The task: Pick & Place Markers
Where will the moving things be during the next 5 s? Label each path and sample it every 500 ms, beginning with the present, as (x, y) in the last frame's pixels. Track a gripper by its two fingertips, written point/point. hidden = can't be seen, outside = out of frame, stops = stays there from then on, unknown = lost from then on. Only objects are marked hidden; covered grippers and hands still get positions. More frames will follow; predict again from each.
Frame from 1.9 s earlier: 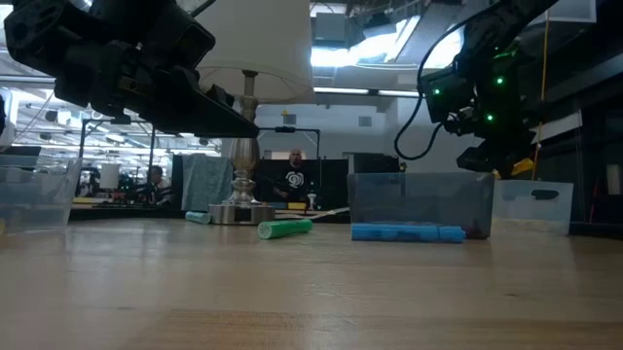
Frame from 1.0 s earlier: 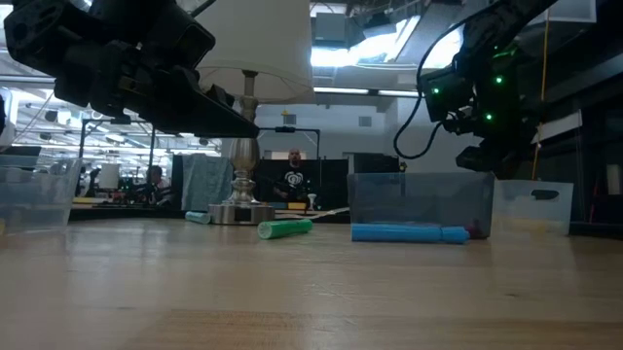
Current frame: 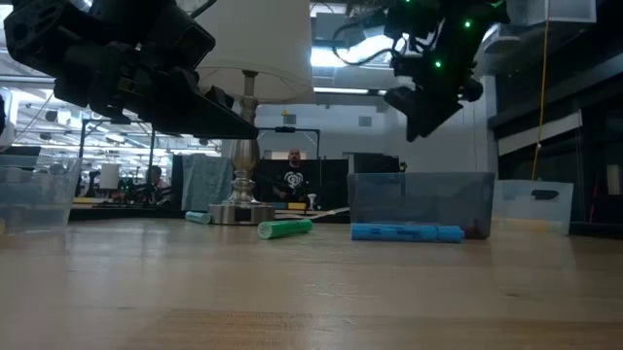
blue marker: (409, 232) (409, 232) (409, 232) (409, 232) (409, 232) (413, 232) (419, 231) (422, 230) (422, 230) (418, 230) (394, 216)
robot's right gripper: (410, 140)/(423, 135) (367, 117)/(378, 117) (344, 91)/(353, 96) (343, 78)/(347, 86) (348, 142)/(350, 145) (378, 230)/(375, 225) (376, 226)/(375, 220) (412, 226)/(411, 214) (432, 248)/(430, 235) (433, 250)/(433, 246) (401, 227)/(402, 225)

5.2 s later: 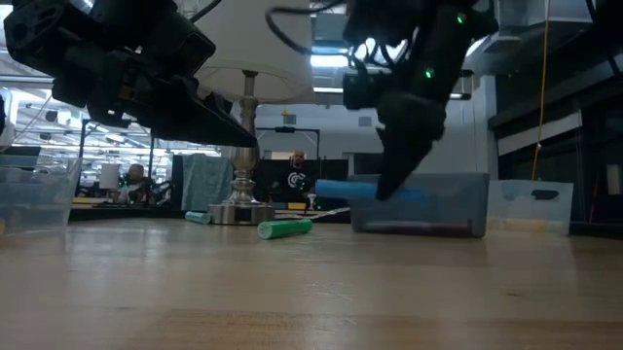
blue marker: (370, 192) (354, 163) (346, 136) (352, 114) (364, 104) (375, 106) (389, 106) (411, 101) (434, 95) (449, 92) (476, 107)
robot's left gripper: (255, 142)/(246, 141) (255, 143)/(245, 141) (255, 143)/(246, 141) (253, 146)/(244, 144) (253, 146)/(244, 144) (253, 146)/(244, 145) (250, 153)/(240, 152) (244, 162)/(234, 162) stops
robot's right gripper: (380, 203)/(381, 202) (361, 166)/(361, 166) (355, 145)/(356, 146) (360, 118)/(360, 119) (370, 101)/(369, 103) (381, 102)/(380, 105) (394, 112)/(395, 113) (424, 118)/(424, 118) (443, 107)/(444, 107) (453, 87)/(457, 86) (480, 107)/(484, 105)

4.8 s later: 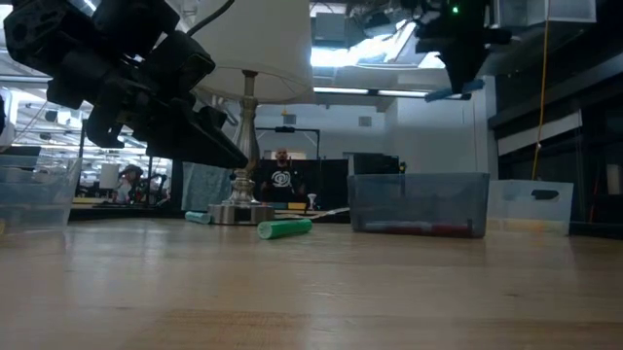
blue marker: (455, 91) (499, 133) (507, 174) (509, 184) (507, 187) (507, 195) (509, 215) (510, 223) stops
robot's left gripper: (247, 164)/(238, 165) (247, 164)/(238, 165) (247, 164)/(239, 165) (247, 164)/(239, 165) (247, 164)/(239, 165) (247, 164)/(239, 165) (247, 164)/(239, 165) (244, 162)/(235, 159) (264, 156)/(266, 155) (277, 178)/(287, 177) (276, 231)/(293, 236)
robot's right gripper: (457, 92)/(462, 91) (503, 134)/(508, 131) (505, 180)/(511, 177) (501, 184)/(507, 182) (499, 185)/(506, 183) (495, 188)/(508, 184) (482, 185)/(500, 180) (424, 145)/(440, 149) (406, 106)/(418, 118) (411, 94)/(420, 105) (412, 91)/(420, 101)

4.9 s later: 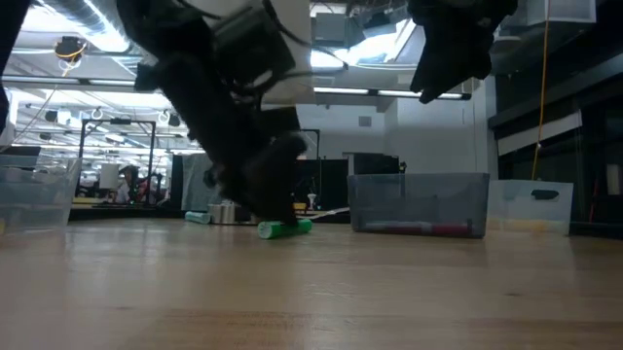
green marker: (285, 228) (286, 228) (283, 212) (265, 134) (269, 50) (265, 49) (263, 48) (299, 82) (335, 116) (359, 122) (360, 97)
robot's left gripper: (279, 222)/(296, 224) (274, 241)/(284, 245) (265, 230)/(268, 233) (249, 156)/(252, 156) (269, 60)/(269, 54) (265, 56)/(263, 48) (265, 54)/(262, 45) (266, 68)/(260, 49) (266, 75)/(255, 49) (259, 97)/(247, 76) (258, 100)/(247, 78)
robot's right gripper: (411, 91)/(420, 101) (403, 106)/(413, 114) (392, 109)/(402, 119) (355, 74)/(367, 88) (288, 41)/(299, 63) (263, 14)/(274, 42) (267, 23)/(270, 32) (269, 30)/(272, 39) (311, 104)/(315, 110) (363, 102)/(368, 103) (353, 72)/(358, 74)

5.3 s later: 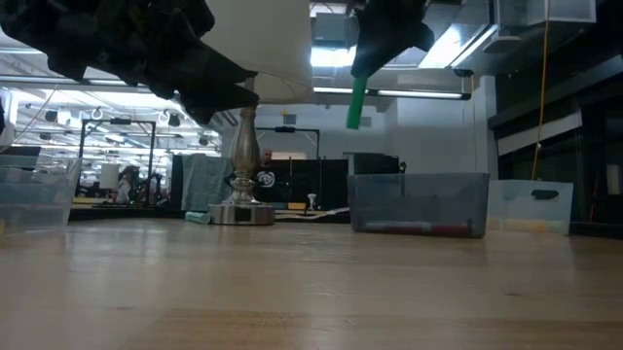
green marker: (358, 94) (412, 119) (447, 137) (482, 155) (512, 174) (519, 192) (526, 210) (531, 221) stops
robot's left gripper: (258, 99)/(247, 78) (258, 99)/(247, 78) (258, 99)/(247, 78) (255, 107)/(243, 87) (255, 106)/(243, 88) (256, 106)/(244, 88) (257, 106)/(245, 89) (258, 109)/(250, 92) (258, 109)/(250, 92) (264, 105)/(259, 84) (269, 92)/(265, 66)
robot's right gripper: (354, 76)/(359, 78) (402, 102)/(407, 101) (437, 113)/(442, 111) (465, 129)/(469, 126) (489, 166)/(493, 161) (484, 172)/(490, 166) (485, 179)/(495, 171) (454, 131)/(464, 129) outside/(435, 14) (488, 17)/(470, 37) (492, 61)/(478, 75)

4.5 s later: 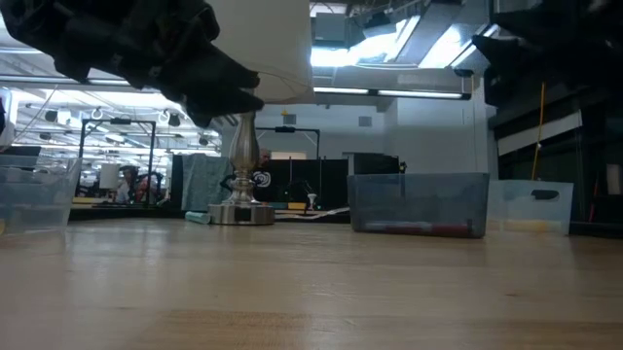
robot's left gripper: (264, 105)/(259, 84) (269, 92)/(265, 66) (270, 101)/(272, 80) (260, 120)/(273, 111) (232, 140)/(247, 142) (192, 176)/(195, 190) (173, 180)/(181, 186) (150, 161)/(167, 159) (148, 175)/(165, 167) (163, 186)/(176, 173) (171, 198)/(186, 182)
robot's right gripper: (488, 17)/(470, 37) (492, 61)/(478, 75) (495, 103)/(483, 110) (491, 104)/(481, 116) stops

